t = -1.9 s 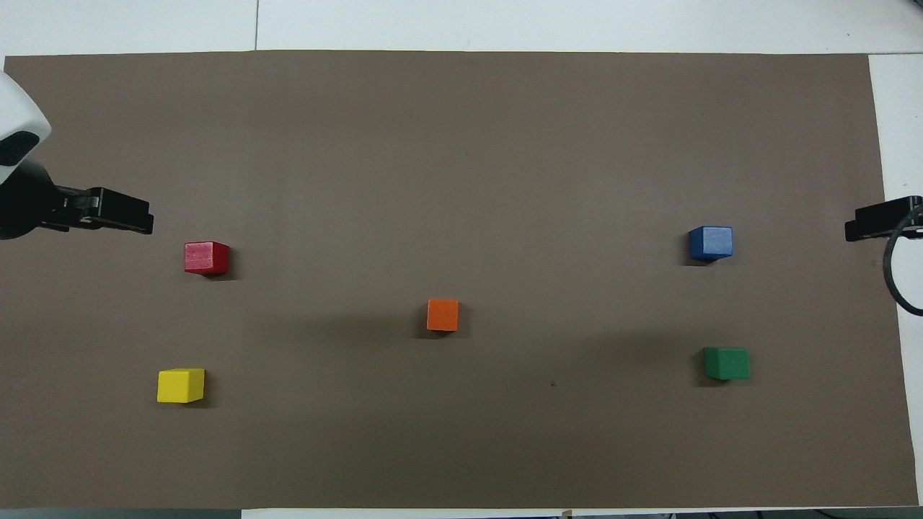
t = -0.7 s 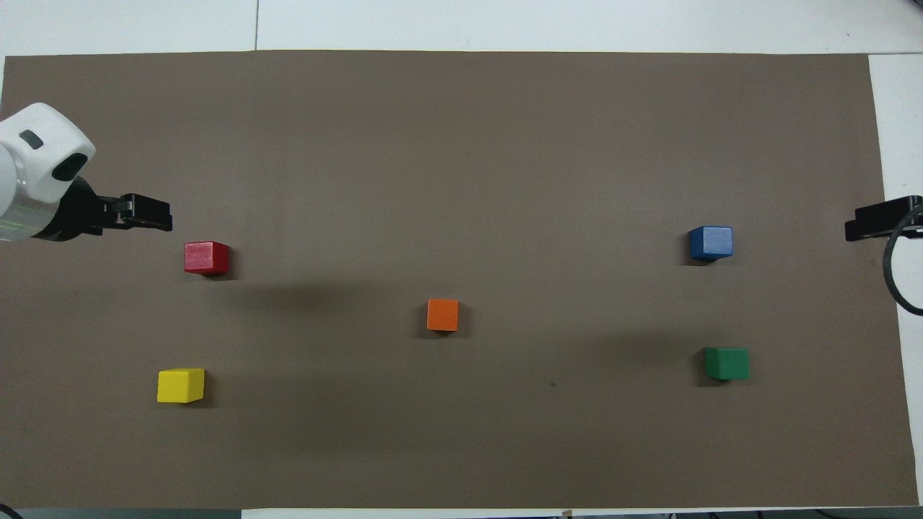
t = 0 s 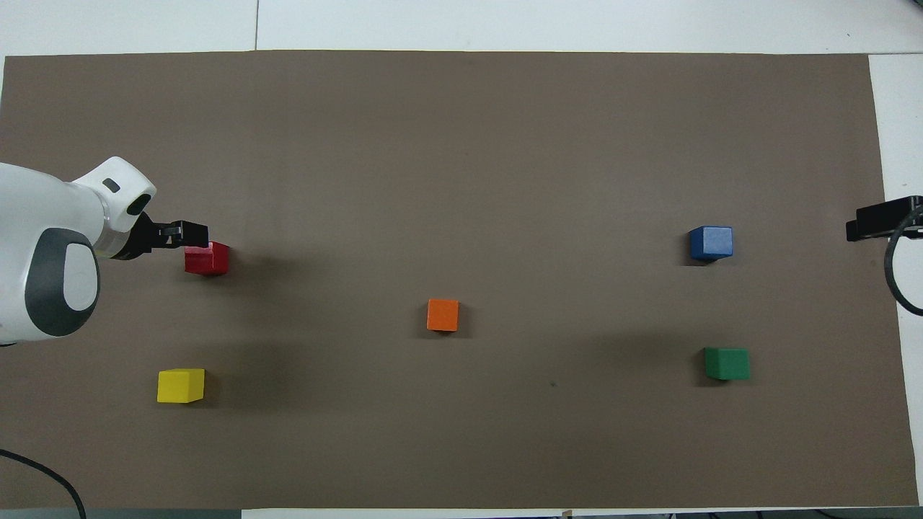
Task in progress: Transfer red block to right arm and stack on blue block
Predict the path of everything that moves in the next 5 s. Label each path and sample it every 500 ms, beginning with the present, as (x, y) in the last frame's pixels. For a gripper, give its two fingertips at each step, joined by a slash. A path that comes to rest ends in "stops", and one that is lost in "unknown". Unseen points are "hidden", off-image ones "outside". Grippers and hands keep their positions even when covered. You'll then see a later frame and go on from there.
red block: (206, 258) (206, 258) (206, 258) (205, 238) (283, 263) (450, 297) (512, 277) (527, 271) (534, 277) (541, 283) (541, 283)
robot's left gripper: (202, 239)/(149, 244) (228, 246)/(178, 249) (232, 256)/(192, 258) (222, 224)/(195, 241) (295, 244)/(271, 278) (467, 286)/(451, 331) (520, 253)/(522, 302) (532, 245)/(542, 291) (546, 267)/(555, 311) (542, 260)/(554, 304) (543, 258)/(555, 302)
robot's right gripper: outside/(855, 231) (914, 223)/(840, 220) (803, 190)/(769, 180) (681, 187)/(689, 178) (613, 213)/(650, 209) (567, 248)/(622, 239) (529, 273)/(581, 258) (519, 282)/(570, 265) (517, 284)/(568, 267) (516, 284)/(562, 269) (516, 281)/(545, 271)

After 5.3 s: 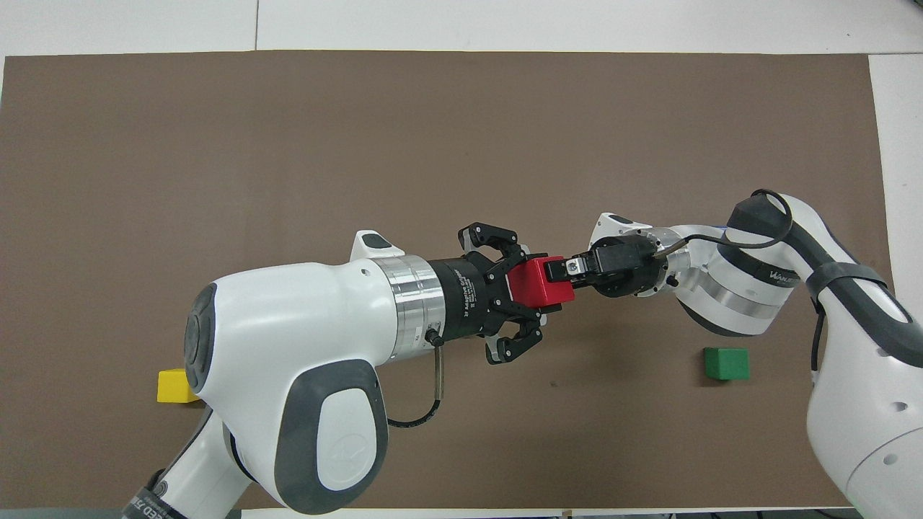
red block: (541, 283) (538, 280) (541, 268) (545, 253) (563, 205) (631, 188) (725, 183) (806, 213) (821, 228) (790, 230) (760, 229)
robot's left gripper: (543, 258)/(555, 302) (514, 233)/(533, 309) (375, 183)/(391, 258) (275, 171)/(273, 239) (220, 194)/(188, 247) (175, 215)/(112, 244) (189, 237)/(117, 248) (211, 277)/(135, 283) (203, 271)/(129, 276) (213, 271)/(142, 271) (211, 275)/(140, 274)
robot's right gripper: (516, 282)/(545, 271) (515, 278)/(543, 267) (515, 277)/(543, 266) (523, 251)/(549, 239) (542, 203)/(559, 182) (620, 190)/(620, 170) (735, 184)/(713, 167) (834, 212)/(794, 204) (840, 222)/(798, 217) (801, 226)/(763, 222) (780, 220)/(745, 215)

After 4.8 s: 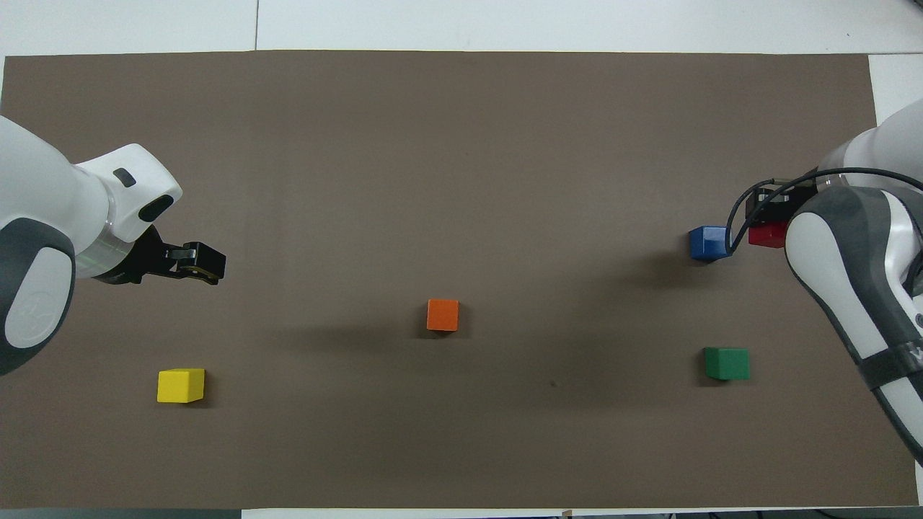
red block: (770, 231) (746, 228) (733, 238) (726, 238) stops
robot's right gripper: (791, 223)/(753, 219) (765, 223)/(731, 219) (751, 234)/(718, 230) (742, 235)/(710, 231) (741, 235)/(709, 231) (741, 234)/(708, 230) (741, 232)/(708, 228) (743, 234)/(705, 230) (752, 238)/(698, 232) (792, 206)/(731, 199) (839, 234)/(769, 224)

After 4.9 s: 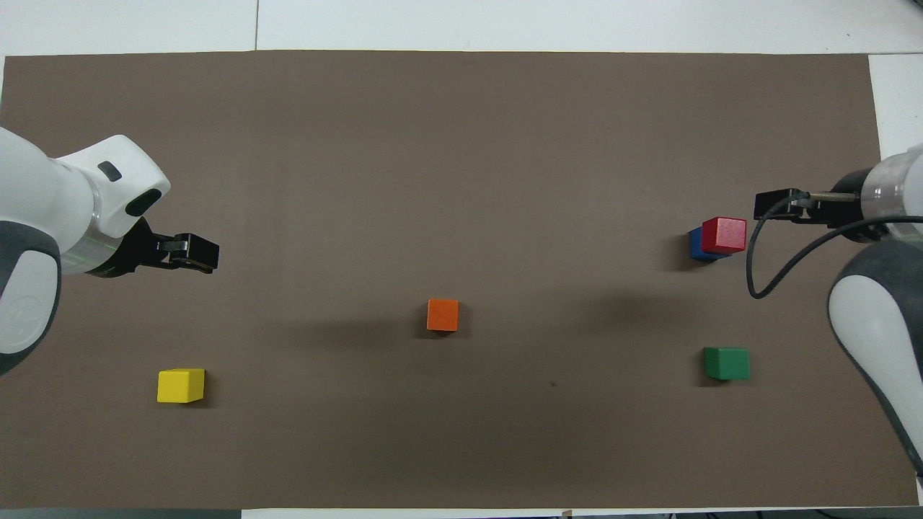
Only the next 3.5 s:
robot's right gripper: (830, 218)/(761, 210) (897, 268)/(817, 258) (919, 265)/(836, 255) outside/(850, 235) outside/(850, 231) outside/(850, 226) outside/(849, 229) outside/(849, 239)

